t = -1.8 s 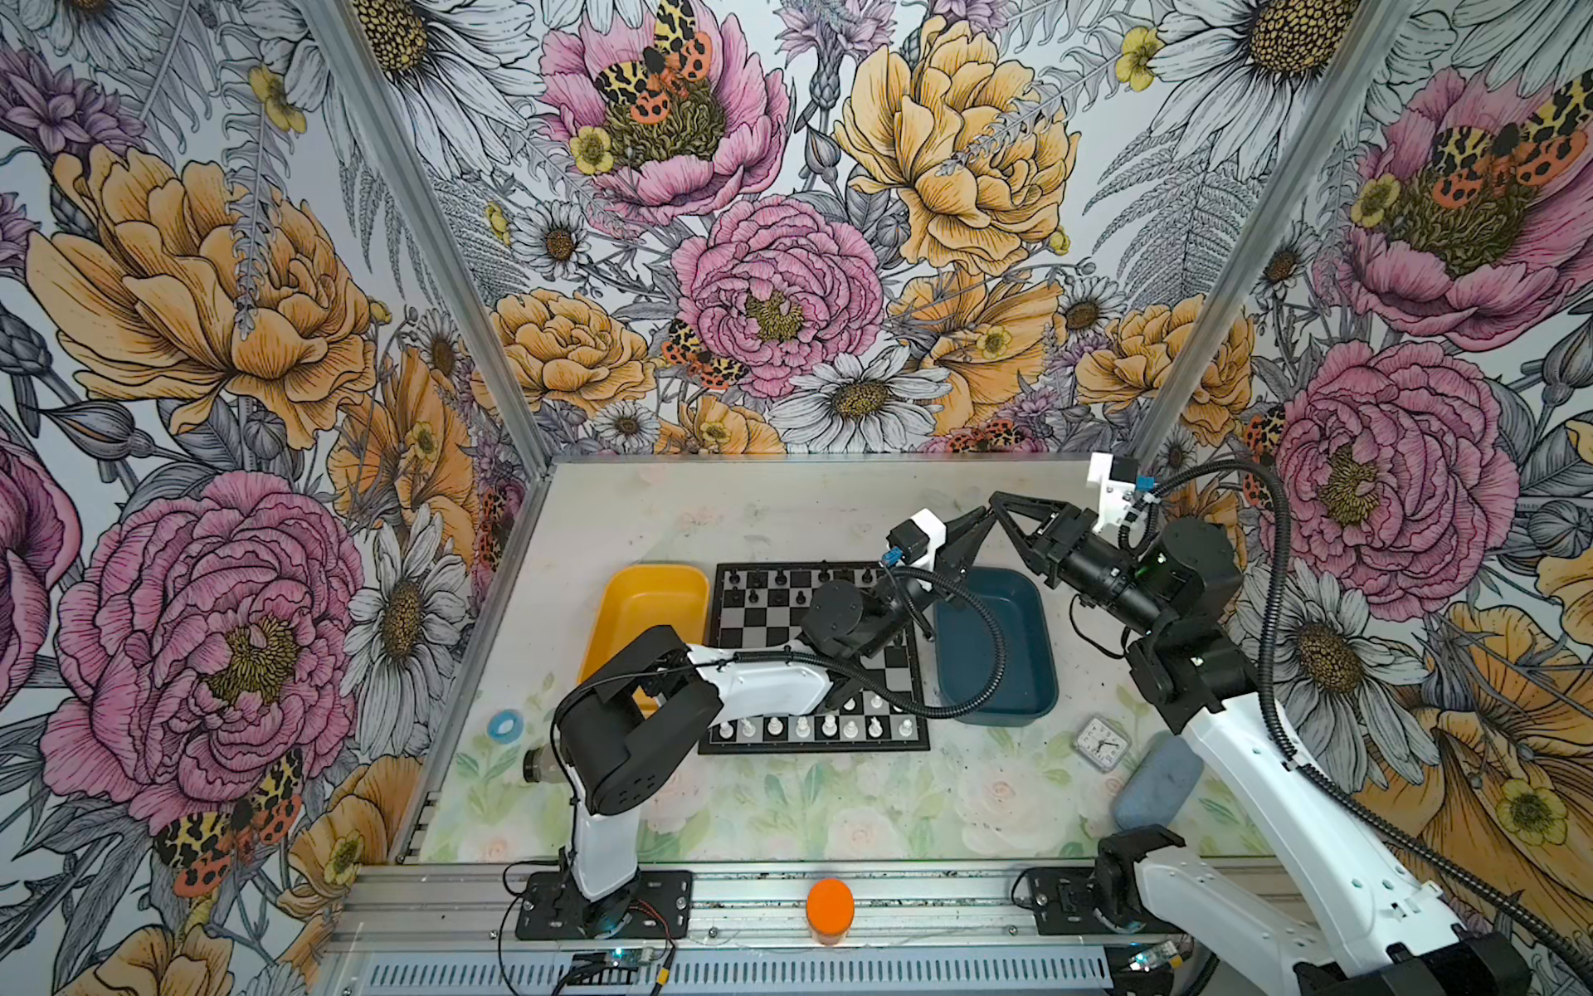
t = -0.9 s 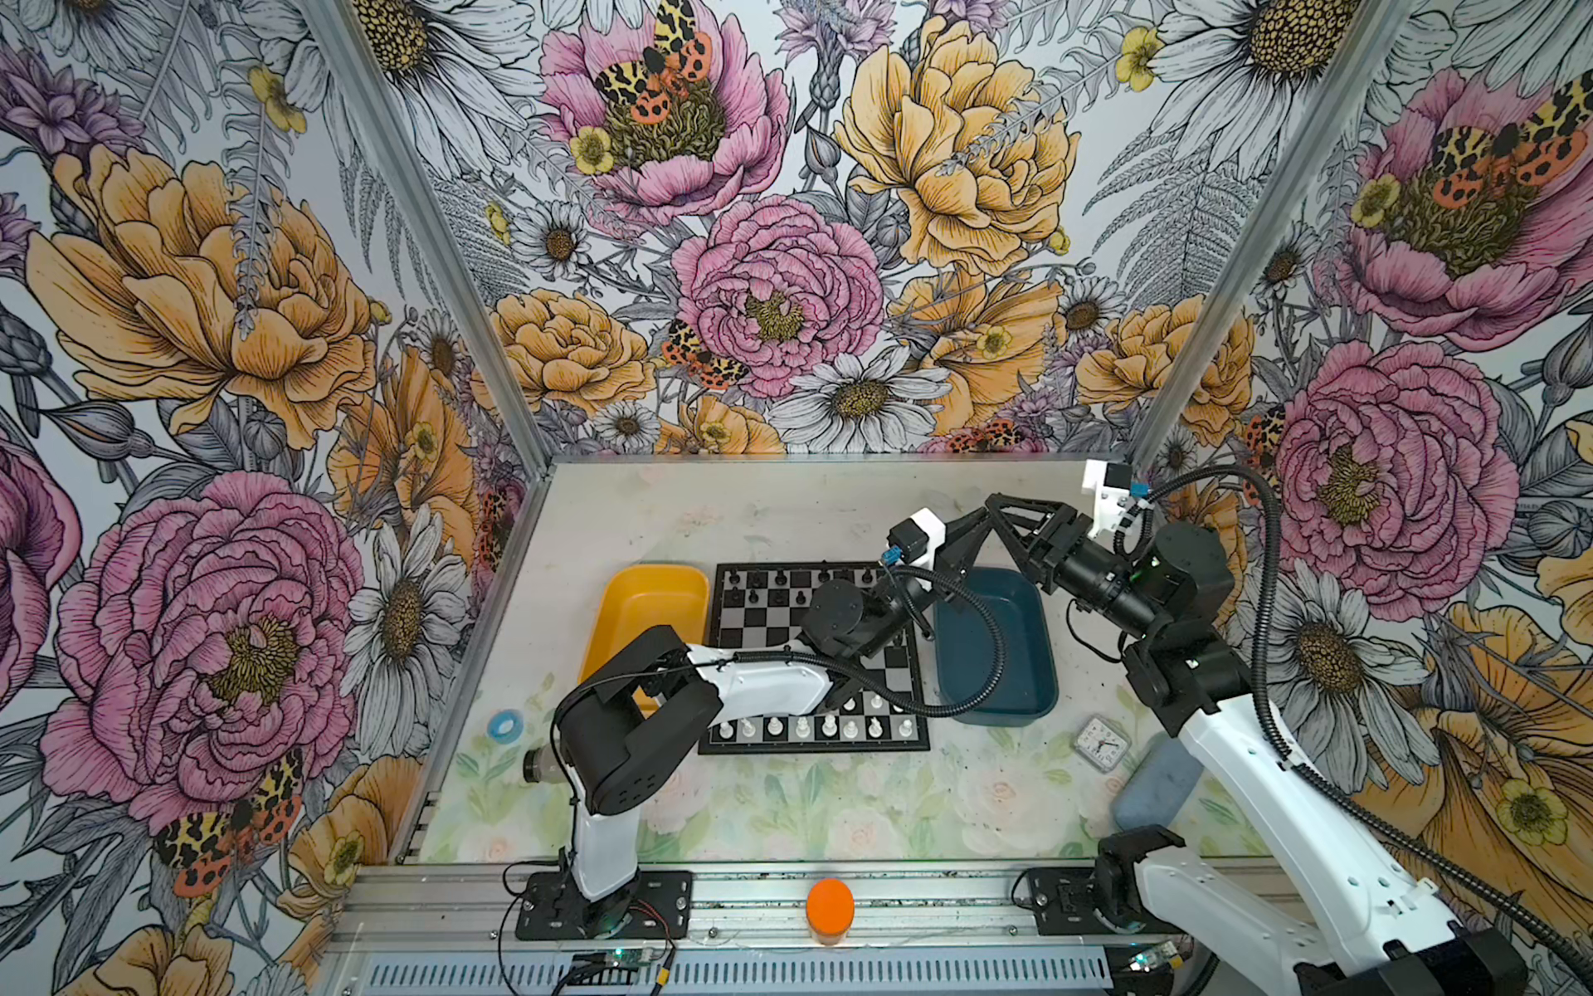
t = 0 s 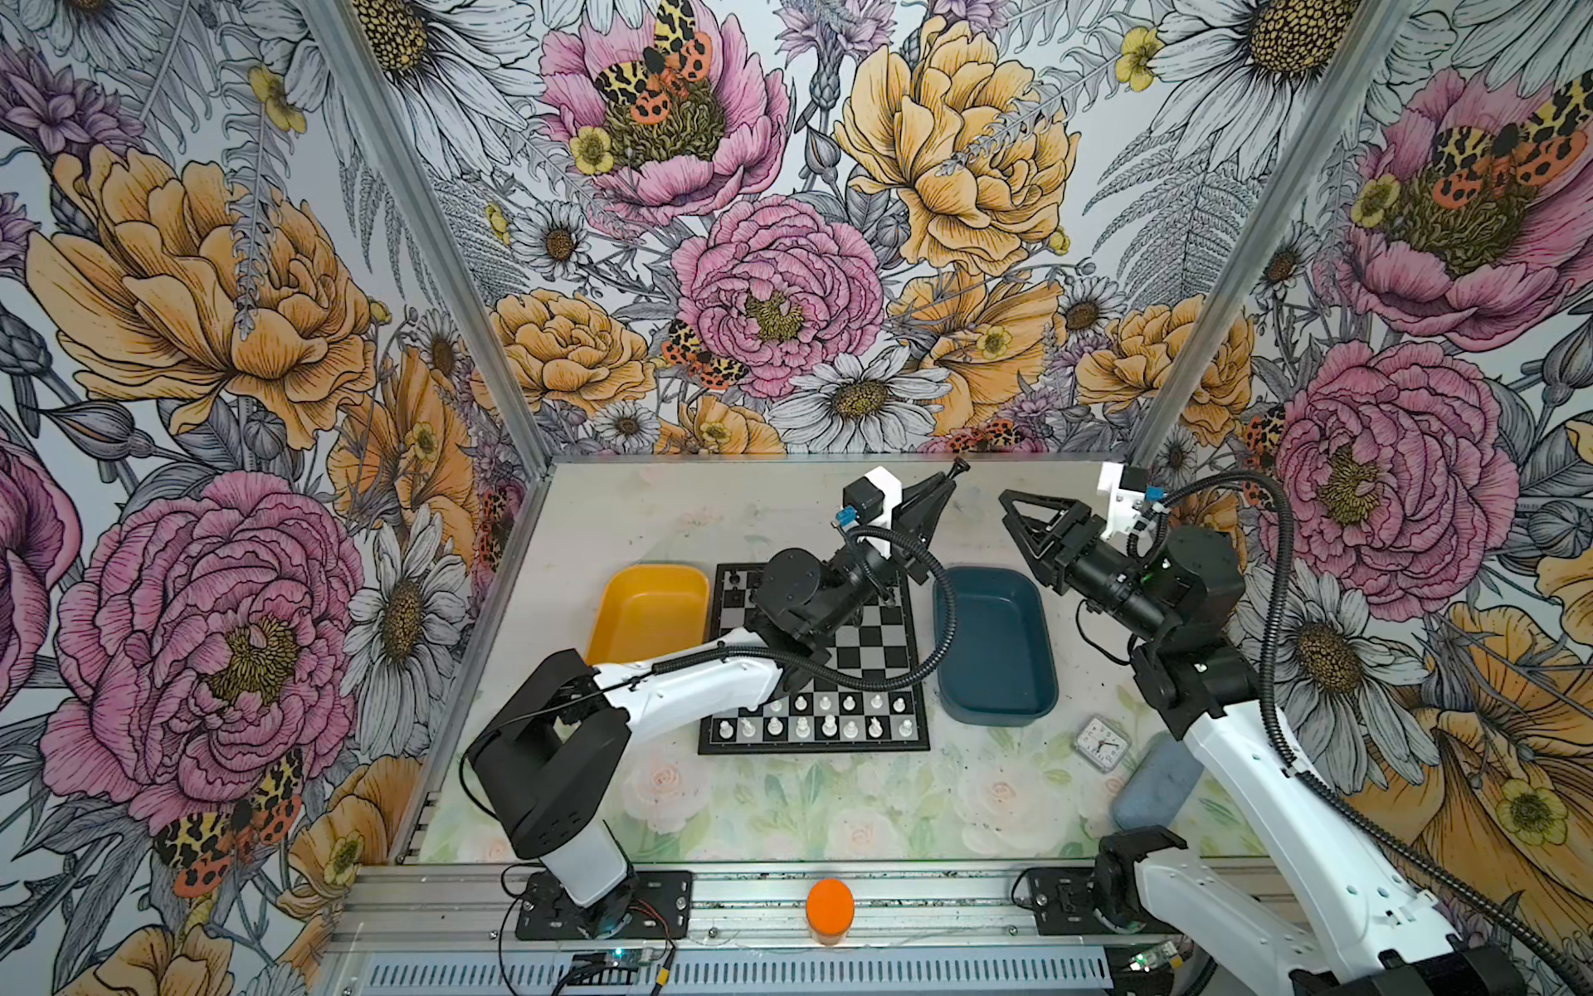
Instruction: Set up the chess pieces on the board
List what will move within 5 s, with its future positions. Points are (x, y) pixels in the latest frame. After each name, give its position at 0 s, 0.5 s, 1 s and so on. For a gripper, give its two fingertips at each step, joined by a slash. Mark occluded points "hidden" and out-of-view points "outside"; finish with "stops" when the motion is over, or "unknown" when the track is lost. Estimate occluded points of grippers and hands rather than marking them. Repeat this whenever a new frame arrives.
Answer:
black chess piece: (958, 468) (901, 441) hidden hidden hidden hidden hidden hidden hidden (801, 573) (801, 575)
robot's left gripper: (946, 477)/(953, 483) (887, 450)/(895, 455) (825, 458)/(833, 461) (797, 525)/(805, 527) (802, 558)/(809, 560) (805, 562)/(812, 564) stops
robot's right gripper: (1003, 495)/(1006, 516) (999, 506)/(1007, 528) (988, 517)/(1000, 539) (979, 532)/(992, 555) (977, 555)/(990, 578) stops

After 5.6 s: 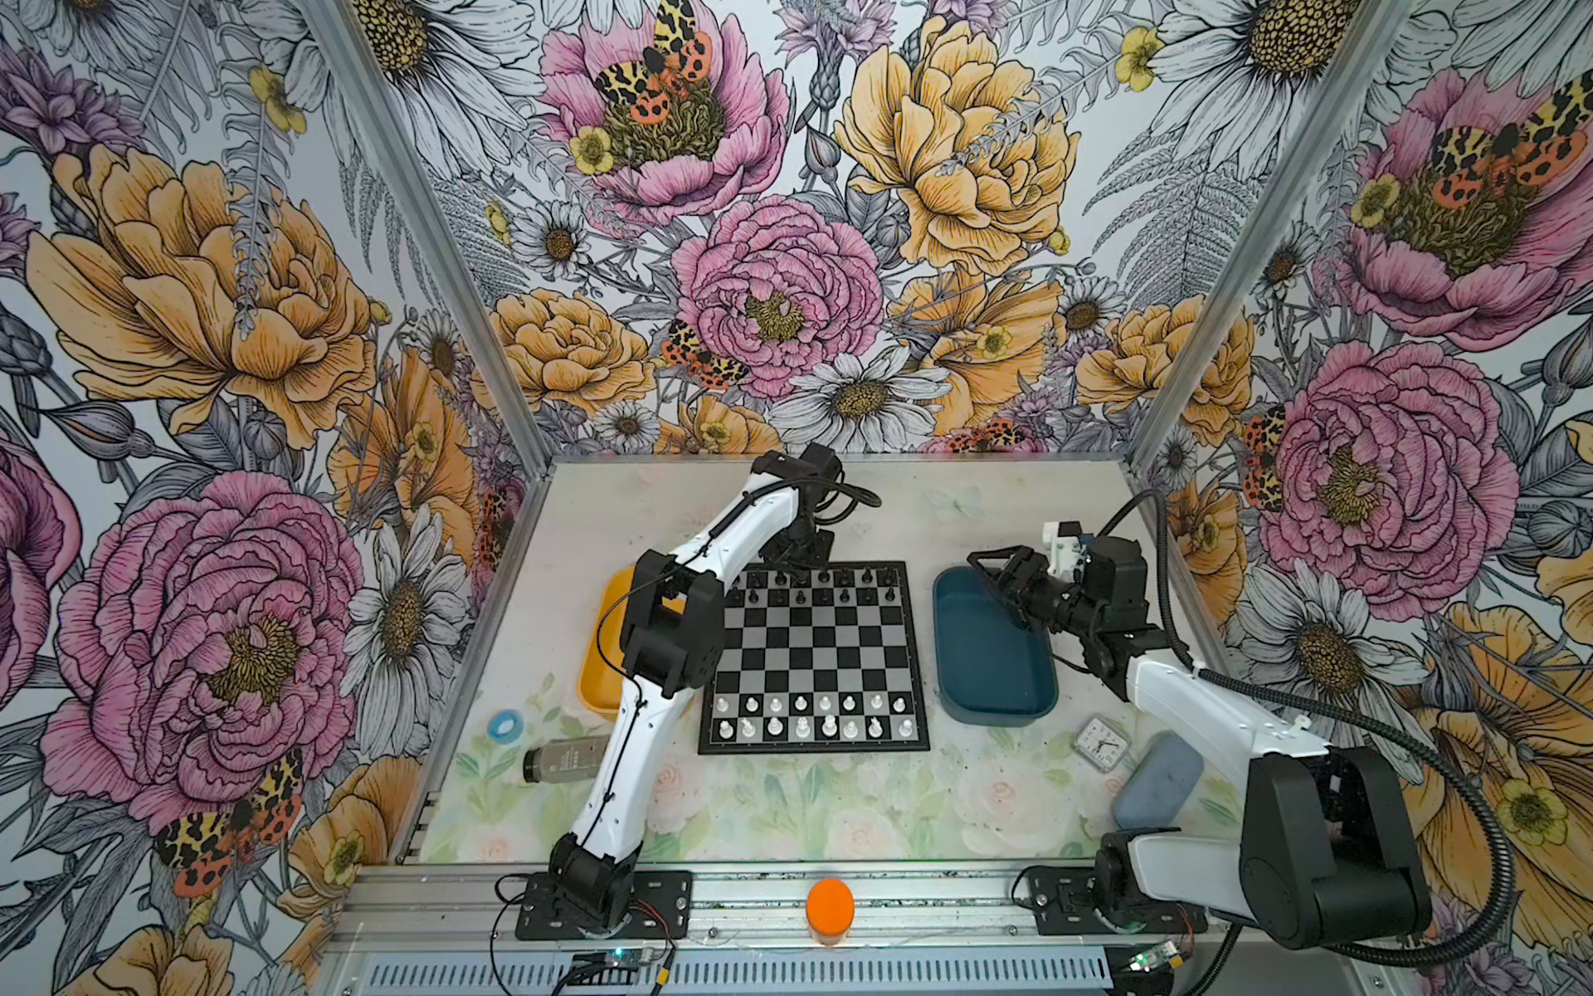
robot's left gripper: (797, 574)/(803, 575) (797, 574)/(803, 575) (797, 573)/(803, 575) (797, 573)/(803, 574) (795, 572)/(805, 575) (794, 572)/(806, 575) (793, 569)/(809, 573) (792, 568)/(810, 572) (791, 564)/(811, 569) (789, 557)/(810, 562) (806, 468)/(833, 475)

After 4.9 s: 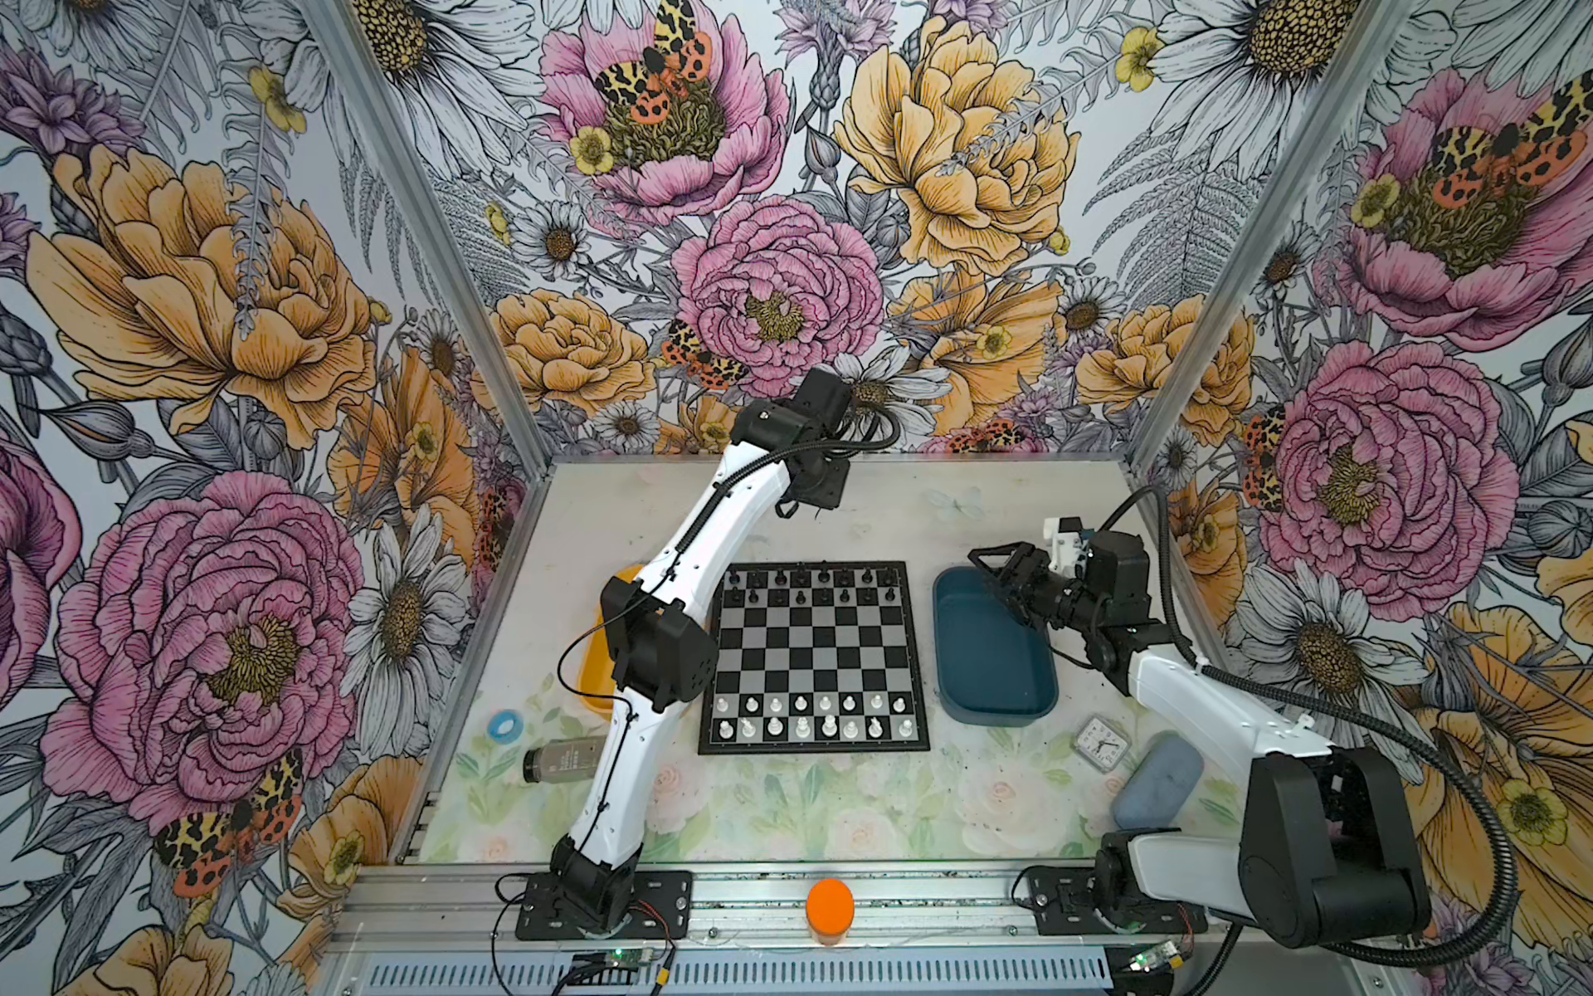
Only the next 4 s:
robot's left gripper: (804, 489)/(829, 496) (802, 433)/(835, 444) (697, 433)/(762, 446) (602, 509)/(685, 507) (563, 578)/(638, 562) (567, 610)/(637, 593) (597, 601)/(663, 593) (588, 574)/(653, 563) (583, 581)/(646, 568)
robot's right gripper: (971, 554)/(983, 579) (980, 541)/(994, 565) (985, 524)/(1007, 549) (1008, 496)/(1055, 520) (1058, 565)/(1129, 574) (1040, 591)/(1107, 595) (1033, 583)/(1098, 586) stops

